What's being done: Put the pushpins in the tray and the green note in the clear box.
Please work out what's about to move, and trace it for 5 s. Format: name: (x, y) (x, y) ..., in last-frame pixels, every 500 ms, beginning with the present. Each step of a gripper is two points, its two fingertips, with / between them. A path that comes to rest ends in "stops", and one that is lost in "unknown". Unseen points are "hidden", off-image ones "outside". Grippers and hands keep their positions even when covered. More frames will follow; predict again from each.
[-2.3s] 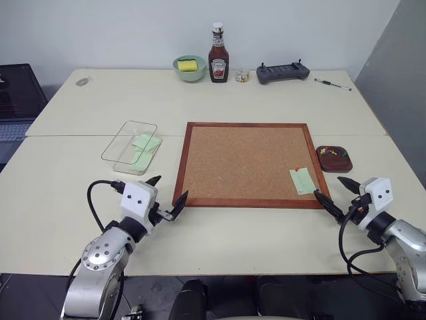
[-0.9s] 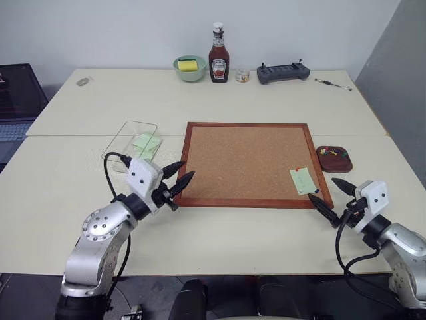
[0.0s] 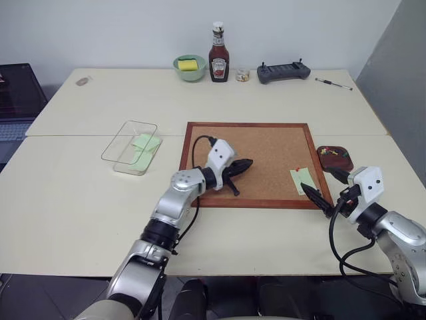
red pushpin: (297, 169) (298, 169) (299, 170) (299, 170) (298, 170) (298, 165) (300, 158) hidden hidden hidden (332, 165)
left gripper: (252, 160)/(253, 162) (259, 169)/(260, 171) (261, 173)/(262, 175) (262, 173)/(263, 175) (262, 174)/(263, 176) (262, 175)/(263, 177) stops
right gripper: (300, 183)/(326, 167) (296, 178)/(321, 165) (296, 173)/(317, 162) (296, 170)/(310, 162) (296, 169)/(301, 166) (296, 164)/(298, 162) (299, 157)/(301, 155) (329, 163)/(331, 161) (329, 164)/(332, 161) (322, 178)/(332, 169) (315, 191)/(331, 177)

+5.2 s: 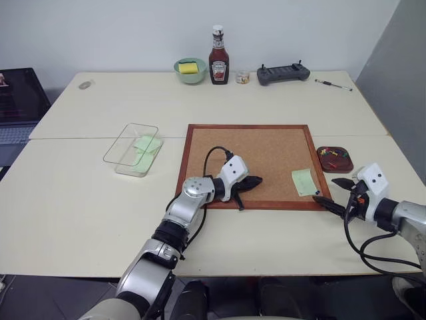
blue pushpin: (318, 193) (318, 193) (317, 193) (318, 194) (316, 186) (319, 181) hidden hidden hidden hidden (332, 159)
right gripper: (312, 197)/(331, 180) (313, 197)/(327, 183) (315, 193)/(317, 191) (315, 193)/(317, 191) (314, 185)/(315, 183) (317, 180)/(319, 178) (335, 161)/(337, 159) (331, 161)/(334, 159) (320, 174)/(328, 166) (308, 187)/(317, 177) (298, 196)/(306, 188)

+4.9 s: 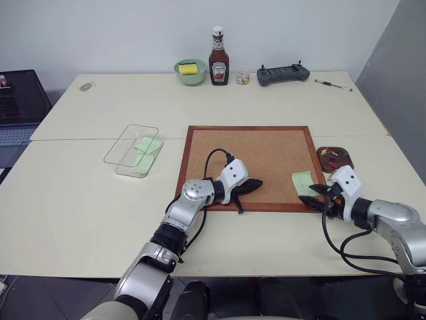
white pushpin: (303, 195) (303, 196) (306, 189) (310, 180) (313, 175) hidden hidden (339, 158) stops
left gripper: (262, 181)/(263, 182) (264, 182)/(265, 183) (263, 181)/(264, 183) (263, 180)/(264, 182) (261, 177)/(263, 182) (252, 171)/(259, 183) (251, 170)/(259, 184) (254, 166)/(262, 181) (270, 165)/(277, 179) (287, 169)/(295, 183) (295, 171)/(302, 184)
right gripper: (298, 197)/(309, 187) (300, 196)/(304, 192) (304, 189)/(306, 187) (308, 180)/(310, 178) (314, 172)/(315, 170) (330, 160)/(332, 158) (333, 159)/(335, 157) (333, 166)/(346, 155) (325, 187)/(342, 170) (320, 203)/(336, 186) (318, 212)/(335, 195)

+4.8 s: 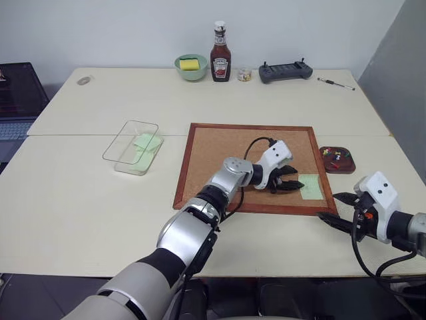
green note: (310, 187) (310, 187) (310, 187) (310, 186) (310, 186) (309, 186) (309, 186) (304, 184) (296, 180) (290, 178) (287, 177)
left gripper: (298, 171)/(305, 185) (293, 170)/(300, 184) (295, 176)/(298, 181) (291, 171)/(294, 180) (284, 163)/(290, 179) (279, 164)/(285, 182) (277, 166)/(283, 185) (272, 166)/(279, 186) (270, 162)/(280, 182) (280, 160)/(293, 182) (289, 168)/(299, 181)
right gripper: (316, 213)/(332, 195) (319, 213)/(336, 195) (318, 215)/(336, 198) (316, 204)/(334, 187) (313, 189)/(331, 172) (311, 183)/(324, 170) (309, 180)/(316, 172) (307, 175)/(309, 171) (303, 170)/(304, 168) (299, 167)/(299, 166) (295, 166)/(296, 164)

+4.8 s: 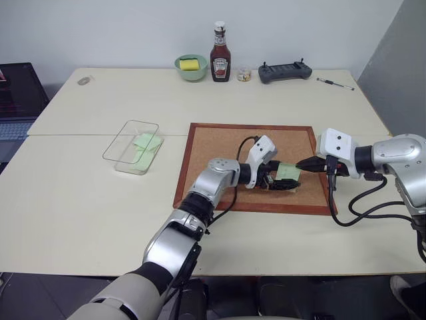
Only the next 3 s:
green note: (287, 177) (286, 177) (274, 173) (225, 154) (176, 135) (122, 121) (130, 139)
left gripper: (287, 164)/(301, 184) (291, 172)/(296, 178) (282, 170)/(283, 172) (233, 149)/(234, 151) (184, 127)/(185, 129) (124, 121)/(126, 123) (124, 125)/(131, 124)
right gripper: (296, 166)/(296, 164) (293, 166)/(294, 164) (287, 168)/(287, 163) (271, 175)/(270, 155) (254, 181)/(252, 147) (232, 167)/(234, 133) (226, 162)/(232, 131)

